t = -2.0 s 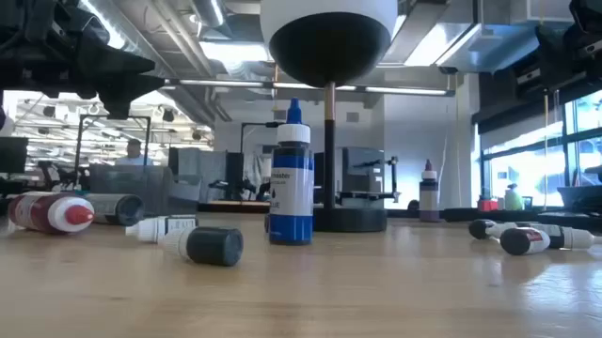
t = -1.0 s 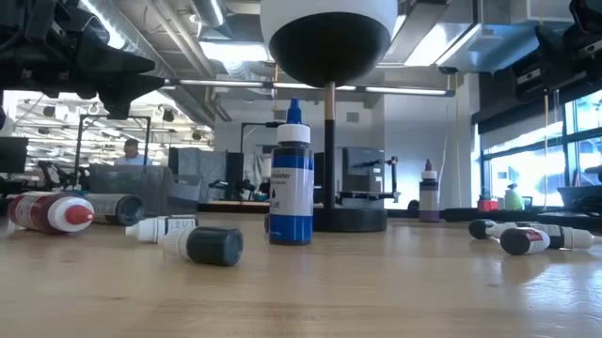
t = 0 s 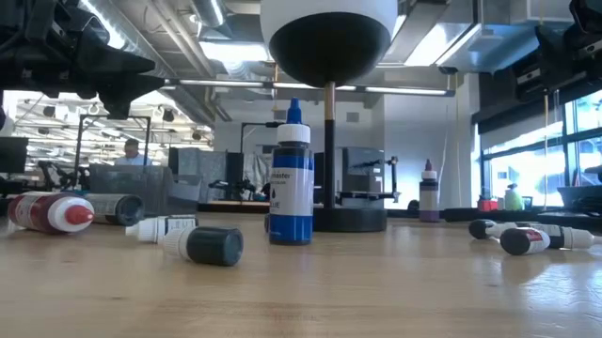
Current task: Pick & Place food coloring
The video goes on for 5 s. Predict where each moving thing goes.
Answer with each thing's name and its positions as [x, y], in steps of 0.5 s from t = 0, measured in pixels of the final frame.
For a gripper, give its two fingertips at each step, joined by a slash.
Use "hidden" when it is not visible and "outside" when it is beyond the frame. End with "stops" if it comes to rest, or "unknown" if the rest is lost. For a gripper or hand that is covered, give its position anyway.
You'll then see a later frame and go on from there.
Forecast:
robot's right gripper: [584, 3]/[537, 31] [584, 3]/[537, 31] [584, 4]/[537, 31] [584, 3]/[537, 31] [584, 3]/[537, 31] [584, 3]/[537, 31] [584, 3]/[537, 31] [584, 3]/[537, 31] [584, 3]/[537, 30] [584, 1]/[537, 29] [557, 16]/[519, 38]

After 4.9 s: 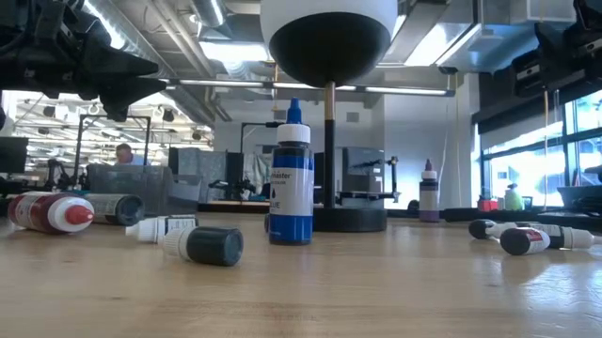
robot's left gripper: [166, 85]/[158, 70] [166, 94]/[156, 73] [166, 65]/[154, 42] [173, 80]/[164, 66] [161, 126]/[155, 119] [115, 147]/[108, 144] [96, 179]/[84, 179] [92, 186]/[81, 187] [99, 185]/[84, 188] [102, 185]/[85, 189] [101, 186]/[78, 188]
robot's right gripper: [580, 4]/[534, 29] [505, 61]/[485, 77] stops

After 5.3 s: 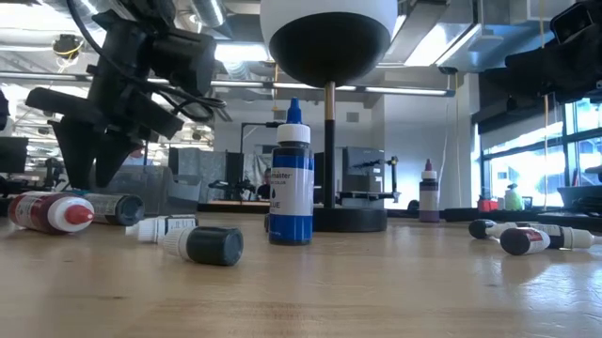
black food coloring bottle: [103, 208] [103, 208] [107, 208] [111, 194] [115, 150] [126, 117] [164, 87] [201, 57] [198, 76] [183, 109] [169, 141]
red food coloring bottle: [51, 212] [51, 212] [51, 212] [51, 212] [51, 212] [51, 212] [51, 212] [51, 212] [47, 212] [42, 213] [38, 213]
robot's left gripper: [99, 188]/[75, 188] [91, 200]/[65, 205] [78, 220]/[57, 224] [76, 201]/[61, 204] [82, 143]/[69, 145] [83, 127]/[68, 129] [157, 138]/[142, 141] [213, 87]/[198, 100] [228, 31]/[215, 45] [202, 94]/[188, 100] [186, 119]/[173, 123]
robot's right gripper: [504, 64]/[484, 76] [504, 64]/[484, 76] [504, 64]/[484, 76] [504, 64]/[484, 76] [504, 64]/[484, 76] [504, 64]/[484, 75] [504, 64]/[484, 75] [504, 64]/[484, 75] [504, 62]/[484, 77] [490, 68]/[477, 81] [485, 71]/[474, 84]

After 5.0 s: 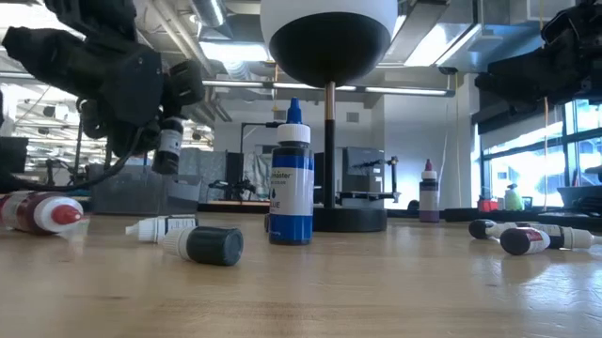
black food coloring bottle: [169, 141] [173, 149] [189, 134] [180, 156] [179, 172] [178, 186] [177, 186] [176, 187] [192, 203] [199, 213] [193, 214]
red food coloring bottle: [38, 213] [27, 214] [53, 212] [48, 212] [40, 213] [28, 214] [29, 214] [27, 214] [17, 215] [8, 216] [6, 217]
robot's left gripper: [186, 119]/[173, 123] [188, 127]/[175, 132] [197, 111]/[185, 119] [190, 131]/[176, 136] [192, 147]/[178, 151] [190, 159]/[175, 162] [189, 163]/[172, 167] [194, 160]/[169, 169] [189, 162]/[164, 181] [185, 132]/[179, 162] [205, 150]/[211, 151]

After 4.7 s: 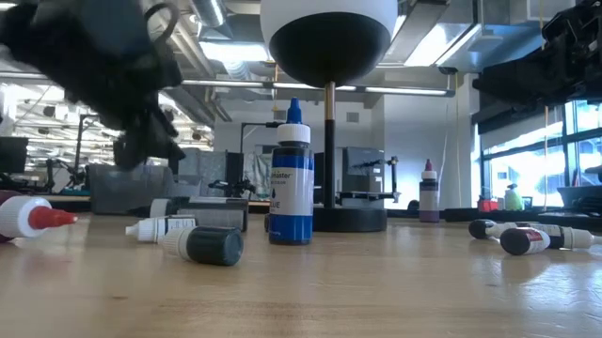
black food coloring bottle: [196, 213] [192, 214] [194, 214] [194, 214] [194, 214] [193, 214] [194, 214] [195, 214] [198, 214] [202, 195] [209, 150]
robot's left gripper: [177, 139]/[184, 158] [204, 159]/[208, 156] [173, 163]/[167, 153] [173, 176]/[167, 171] [161, 221]/[156, 223] [160, 223]/[154, 225] [162, 220]/[158, 222] [173, 211]/[168, 216] [168, 219]/[165, 223] [171, 213]/[169, 218] [182, 182]/[183, 183]

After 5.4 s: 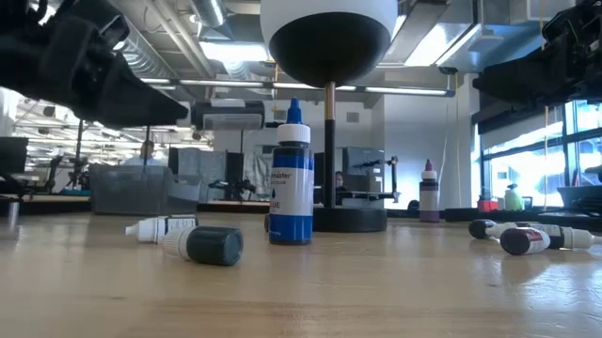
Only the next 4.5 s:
black food coloring bottle: [214, 115] [204, 115] [179, 92] [173, 118] [161, 147] [143, 174] [137, 183] [135, 185] stops
robot's left gripper: [186, 118]/[186, 113] [180, 109]/[177, 104] [156, 75]/[158, 71] [158, 90]/[162, 89] [155, 132]/[159, 132] [142, 162]/[149, 163] [139, 165]/[145, 168] [139, 159]/[144, 163] [164, 96]/[169, 101] [170, 52]/[168, 49]

